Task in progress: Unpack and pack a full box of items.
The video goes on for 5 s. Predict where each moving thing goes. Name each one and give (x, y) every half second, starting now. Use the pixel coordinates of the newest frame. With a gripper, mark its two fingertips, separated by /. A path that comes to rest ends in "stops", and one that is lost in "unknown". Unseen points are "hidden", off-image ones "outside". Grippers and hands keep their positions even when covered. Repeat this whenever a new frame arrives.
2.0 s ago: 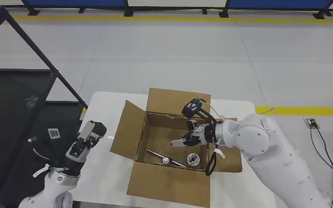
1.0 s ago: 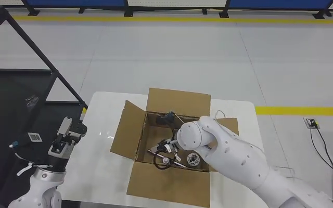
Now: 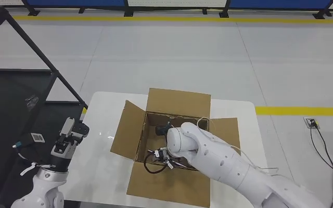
small white bottle: hidden hidden hidden hidden hidden (246, 151) (249, 156) (250, 157) (252, 157) (252, 157) hidden
robot's left gripper: (83, 125)/(70, 119) (84, 125)/(71, 120) (89, 126)/(79, 121) (97, 126)/(90, 121) (110, 126)/(107, 121) (114, 127)/(115, 123) (113, 126)/(113, 122) (114, 127)/(115, 123) (114, 128)/(115, 124) (104, 125)/(102, 122) (93, 127)/(86, 124)
robot's right gripper: (151, 160)/(180, 156) (160, 161)/(171, 160) (163, 153)/(169, 152) (185, 139)/(192, 139) (231, 141)/(238, 143) (253, 149)/(259, 152) (253, 150)/(258, 154) (253, 152)/(259, 156) (248, 148)/(262, 158) (239, 126)/(270, 142) (204, 145)/(236, 136)

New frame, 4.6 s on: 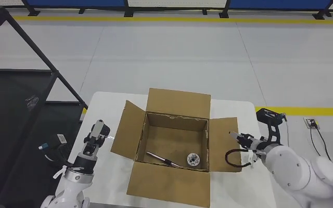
round metal part: (193, 159) (193, 159) (193, 159) (193, 159) hidden hidden hidden hidden hidden hidden (227, 161)
robot's left gripper: (102, 125)/(100, 122) (92, 128)/(84, 125) (87, 131)/(78, 128) stops
robot's right gripper: (229, 132)/(262, 143) (197, 148)/(228, 135) (175, 151)/(199, 131) (180, 155)/(202, 133) (184, 163)/(199, 138) (184, 170)/(198, 144) (190, 168)/(199, 152) (187, 156)/(194, 145) (204, 151)/(216, 143) (233, 169)/(248, 165) (222, 163)/(235, 158)

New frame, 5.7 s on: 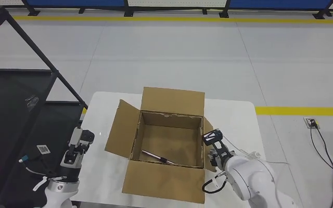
round metal part: (213, 155) hidden hidden hidden hidden hidden hidden (248, 173) hidden hidden hidden
robot's left gripper: (87, 132)/(77, 129) (87, 132)/(77, 129) (87, 132)/(77, 129) (87, 132)/(77, 129) (87, 132)/(77, 129) (87, 132)/(77, 129) (87, 132)/(77, 129) (85, 131)/(75, 128) (74, 133)/(58, 130) (75, 132)/(57, 127) (75, 130)/(55, 121)
robot's right gripper: (210, 156)/(222, 150) (231, 170)/(245, 168) (245, 176)/(259, 177) (244, 174)/(258, 175) (241, 172)/(255, 173) (239, 172)/(257, 173) (235, 169)/(263, 171) (230, 160)/(269, 159) (186, 146)/(216, 127) (162, 144)/(181, 118) (154, 156)/(168, 131)

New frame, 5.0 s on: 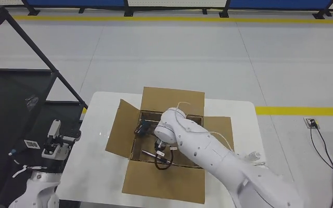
metal rod with black band: (161, 159) (161, 159) (162, 159) (162, 159) (165, 155) (166, 154) hidden hidden hidden (171, 136) (174, 136)
robot's right gripper: (154, 156)/(168, 131) (155, 162)/(169, 138) (156, 163)/(169, 139) (160, 166)/(170, 142) (163, 158)/(169, 146) (163, 155)/(168, 145) (164, 153)/(167, 149) (162, 152)/(163, 151) (164, 149)/(164, 148) (172, 142)/(172, 142) (174, 137)/(175, 137)

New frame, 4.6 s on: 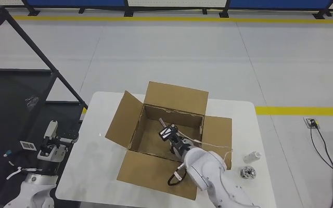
metal rod with black band: (171, 136) (174, 136) (201, 126) (206, 128) (211, 130) (212, 132) (203, 130) (206, 132) (230, 145) (235, 157) (231, 158)
robot's right gripper: (172, 139)/(172, 138) (174, 137)/(175, 137) (198, 123)/(199, 123) (228, 135)/(229, 135) (219, 135)/(220, 135) (210, 130)/(210, 130) (202, 128)/(202, 128) (204, 130)/(205, 130) (231, 145)/(232, 145) (234, 156)/(235, 156) (229, 157)/(230, 157)

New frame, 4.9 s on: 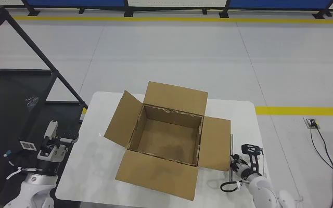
cardboard box: (166, 137) (166, 137) (166, 137) (166, 137) (166, 137) (166, 136) (164, 133) (162, 131) stops
robot's left gripper: (73, 131)/(52, 122) (73, 131)/(52, 122) (73, 131)/(52, 121) (73, 131)/(52, 122) (73, 131)/(52, 122) (73, 131)/(52, 122) (73, 131)/(52, 122) (73, 131)/(52, 122) (73, 131)/(52, 122) (43, 127)/(11, 116) (38, 127)/(4, 115)
robot's right gripper: (230, 157)/(231, 157) (228, 157)/(228, 157) (225, 155)/(235, 158) (238, 155)/(250, 158) (230, 178)/(237, 167) (210, 168)/(220, 159) (204, 157)/(217, 151) (202, 149)/(216, 145) (206, 149)/(220, 145) (209, 169)/(230, 160) (204, 170)/(226, 159)

